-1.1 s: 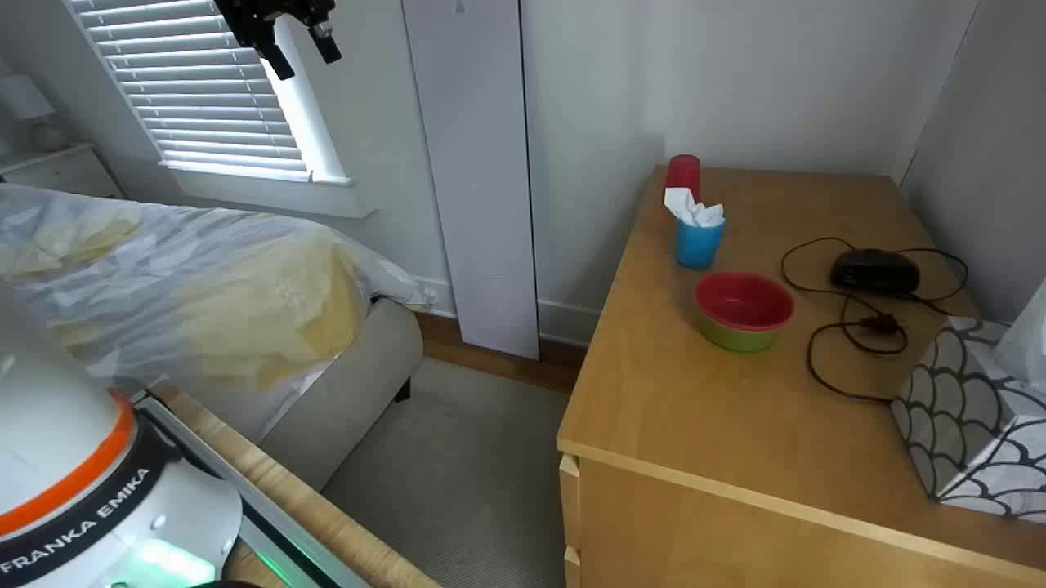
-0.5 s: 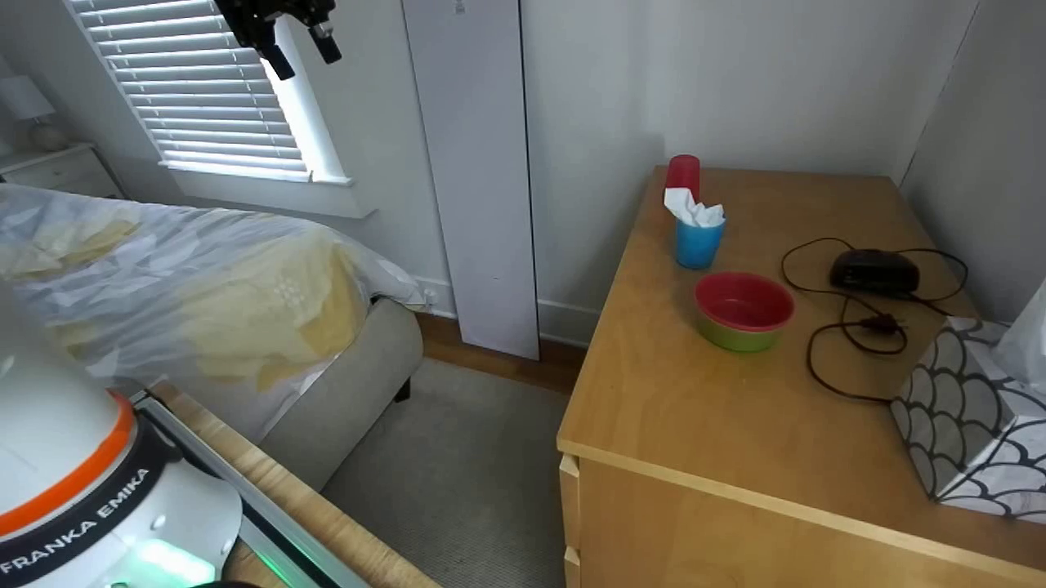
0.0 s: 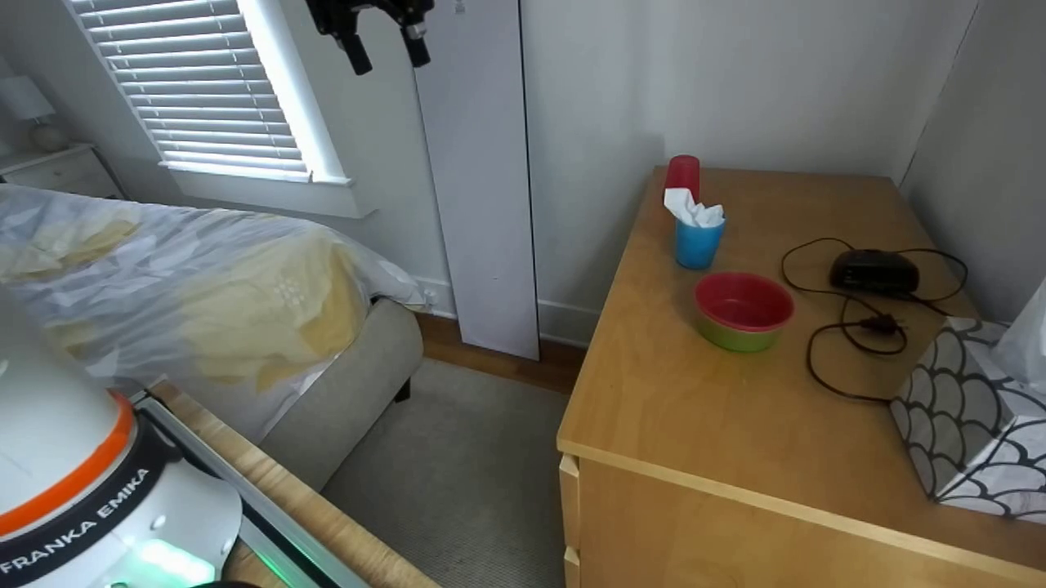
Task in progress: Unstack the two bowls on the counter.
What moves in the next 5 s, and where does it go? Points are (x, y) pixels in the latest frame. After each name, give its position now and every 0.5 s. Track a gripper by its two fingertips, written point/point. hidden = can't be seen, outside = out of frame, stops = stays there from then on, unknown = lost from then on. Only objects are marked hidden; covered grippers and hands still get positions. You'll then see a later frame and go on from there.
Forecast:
gripper: (421, 64)/(367, 73) (550, 121)/(481, 119) (642, 195)/(563, 181) (651, 204)/(572, 189) (680, 238)/(604, 226) (715, 257)/(642, 249) (731, 276)/(663, 268) (721, 290)/(683, 284) (721, 292)/(685, 285) (712, 291)/(700, 289) (712, 293)/(700, 291)

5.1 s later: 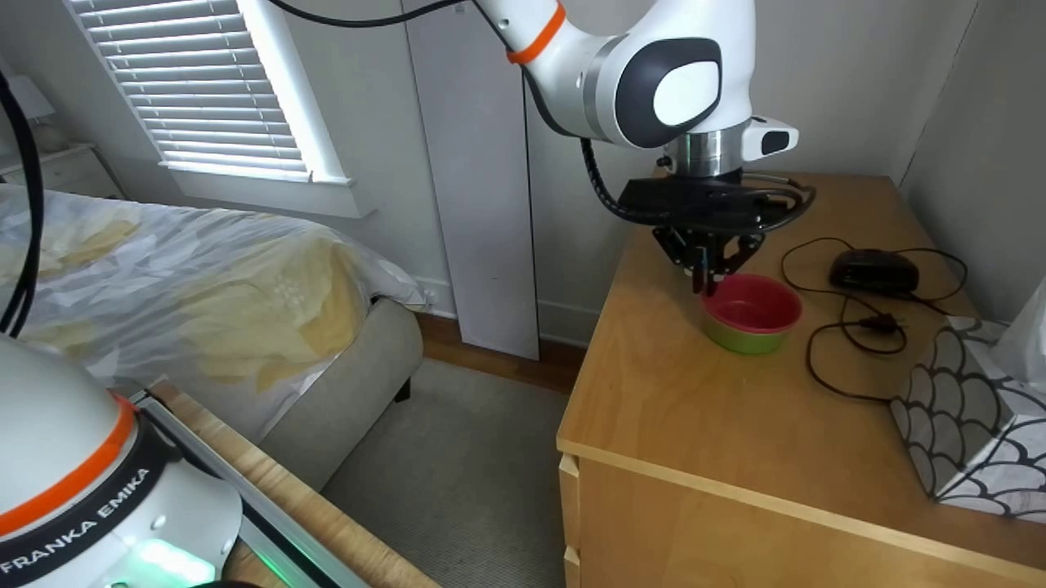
pink-red bowl: (752, 309) (753, 308) (765, 276) (740, 261) (716, 263) (699, 271) (682, 279) (669, 286) stops
green bowl: (750, 319) (751, 318) (763, 289) (757, 309) (765, 320) stops
gripper: (712, 293)/(700, 291) (707, 290)/(705, 290) (715, 260)/(713, 260) (693, 243)/(691, 244) (668, 245)/(666, 245) (628, 245)/(626, 245) (622, 253)/(620, 253) (630, 276)/(628, 277) (637, 259)/(603, 263) (640, 212)/(573, 204) (689, 164)/(618, 146)

